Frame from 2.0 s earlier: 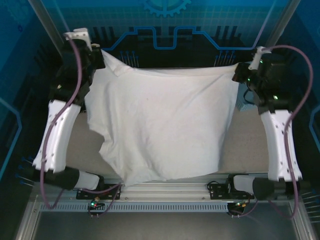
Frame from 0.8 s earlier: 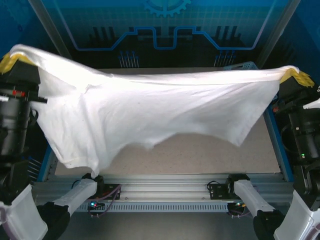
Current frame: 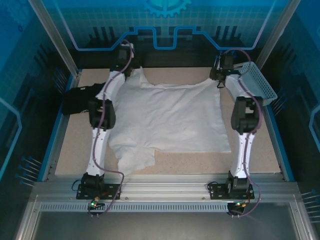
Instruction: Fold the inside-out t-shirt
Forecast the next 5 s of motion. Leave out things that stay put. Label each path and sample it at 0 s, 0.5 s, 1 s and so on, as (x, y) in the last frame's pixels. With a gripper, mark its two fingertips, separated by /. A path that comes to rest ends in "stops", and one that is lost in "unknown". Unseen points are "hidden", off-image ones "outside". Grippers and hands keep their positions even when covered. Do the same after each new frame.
white t-shirt: (161, 119) (162, 113) (163, 112) (166, 114) (167, 116) (168, 116) (168, 116) (168, 116) (168, 116) (168, 115) (168, 111)
robot's left gripper: (130, 60)/(136, 59) (124, 89)/(134, 84) (125, 125)/(134, 120) (131, 144)/(141, 139) (131, 147)/(142, 143) (125, 163)/(136, 160) (126, 171)/(134, 169) (128, 171)/(128, 171) (129, 169)/(130, 169) (130, 160)/(131, 160) (124, 137)/(124, 137)
robot's right gripper: (213, 74)/(218, 75) (209, 98)/(218, 99) (212, 126)/(219, 128) (218, 129)/(224, 133) (222, 130)/(230, 134) (223, 141)/(231, 145) (223, 139)/(231, 144) (229, 142)/(236, 147) (232, 146)/(237, 149) (234, 145)/(234, 145) (234, 126)/(234, 126)

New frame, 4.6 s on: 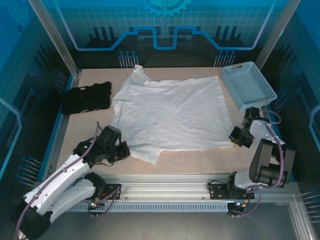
white t-shirt: (168, 115) (168, 110) (167, 106) (167, 103) (167, 102) (167, 101) (168, 106) (168, 114) (167, 118) stops
robot's left gripper: (128, 154)/(128, 153) (123, 134)/(124, 134) (124, 116)/(124, 116) (125, 103)/(126, 102) (123, 95)/(125, 94) (123, 112)/(131, 107) (128, 127)/(136, 122) (123, 143)/(132, 138) (120, 142)/(128, 136) stops
robot's right gripper: (234, 143)/(235, 143) (232, 123)/(232, 124) (227, 115)/(228, 115) (225, 110)/(225, 111) (219, 99)/(223, 100) (215, 108)/(221, 109) (215, 119)/(222, 120) (215, 129)/(224, 129) (148, 133)/(153, 124) (143, 132)/(144, 129) (157, 112)/(161, 110)

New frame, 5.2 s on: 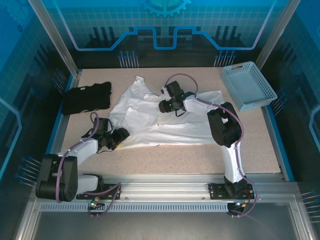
white t-shirt: (166, 118) (166, 118) (166, 127) (166, 132) (166, 132) (166, 132) (166, 132) (166, 131) (166, 131) (166, 132) (166, 136)
robot's left gripper: (120, 142)/(128, 136) (125, 133)/(133, 128) (126, 141)/(134, 135) (125, 120)/(134, 113) (127, 116)/(136, 110) (128, 93)/(137, 88) (132, 88)/(139, 84) (136, 87)/(137, 87) (135, 86)/(135, 85) (124, 85)/(124, 85) (113, 105)/(114, 104)
robot's right gripper: (161, 108)/(167, 107) (201, 120)/(209, 121) (205, 140)/(212, 142) (213, 106)/(222, 109) (216, 103)/(222, 105) (219, 104)/(219, 104) (217, 103)/(218, 103) (217, 103)/(217, 103) (217, 101)/(217, 101) (223, 102)/(223, 102) (228, 113)/(229, 113)

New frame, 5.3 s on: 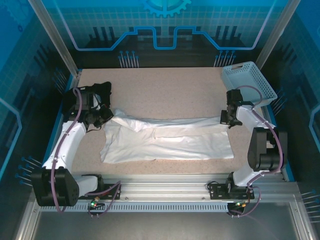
robot's left gripper: (111, 115)/(112, 115) (113, 132)/(113, 132) (114, 133)/(114, 133) (115, 132)/(115, 132) (115, 132)/(115, 132) (115, 132)/(115, 132) (113, 137)/(116, 135) (114, 131)/(122, 126) (122, 134)/(129, 130) (104, 135)/(117, 126) (106, 141)/(120, 133)
robot's right gripper: (229, 122)/(229, 122) (226, 131)/(230, 132) (165, 133)/(175, 125) (130, 142)/(140, 129) (139, 133)/(146, 124) (142, 133)/(143, 132) (144, 142)/(145, 141) (143, 140)/(147, 135) (142, 145)/(143, 144) (141, 146)/(148, 138) (145, 147)/(153, 138)

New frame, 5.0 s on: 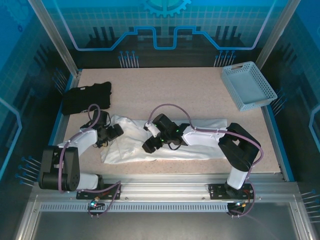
white t-shirt: (166, 140) (167, 140) (169, 140) (149, 134) (138, 130) (143, 131) (151, 131) stops
robot's left gripper: (106, 141)/(120, 133) (120, 140)/(128, 136) (128, 138)/(129, 137) (111, 123)/(111, 123) (94, 113)/(94, 113) (132, 121)/(132, 121) (160, 121)/(173, 122) (136, 128)/(148, 123) (172, 111)/(180, 107) (155, 123)/(165, 118) (162, 147)/(173, 150)
robot's right gripper: (145, 147)/(153, 138) (145, 147)/(154, 139) (146, 146)/(155, 138) (164, 127)/(175, 122) (177, 125)/(189, 121) (184, 123)/(197, 120) (190, 127)/(204, 125) (157, 135)/(170, 130) (176, 125)/(190, 123) (178, 130)/(191, 129) (176, 119)/(181, 119)

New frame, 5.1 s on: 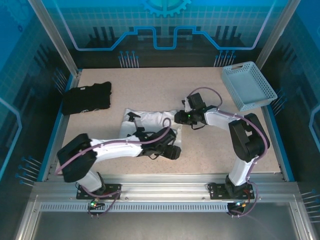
white t-shirt: (151, 132) (151, 131) (151, 131) (151, 130) (151, 130) (152, 130) (155, 131) (158, 131) (159, 132) (160, 132) (164, 134)
robot's left gripper: (166, 148)/(177, 153) (169, 150)/(173, 153) (171, 149)/(171, 149) (175, 143)/(175, 144) (176, 143)/(176, 143) (176, 143)/(176, 143) (182, 143)/(182, 143) (181, 136)/(190, 141) (136, 121)/(146, 118) (136, 135)/(146, 133) (142, 128)/(152, 125)
robot's right gripper: (176, 120)/(181, 120) (176, 122)/(181, 123) (178, 120)/(178, 120) (179, 117)/(184, 117) (179, 122)/(183, 122) (180, 120)/(180, 120) (176, 110)/(177, 110) (183, 105)/(188, 106) (178, 136)/(186, 136) (174, 130)/(182, 130) (175, 111)/(185, 110)

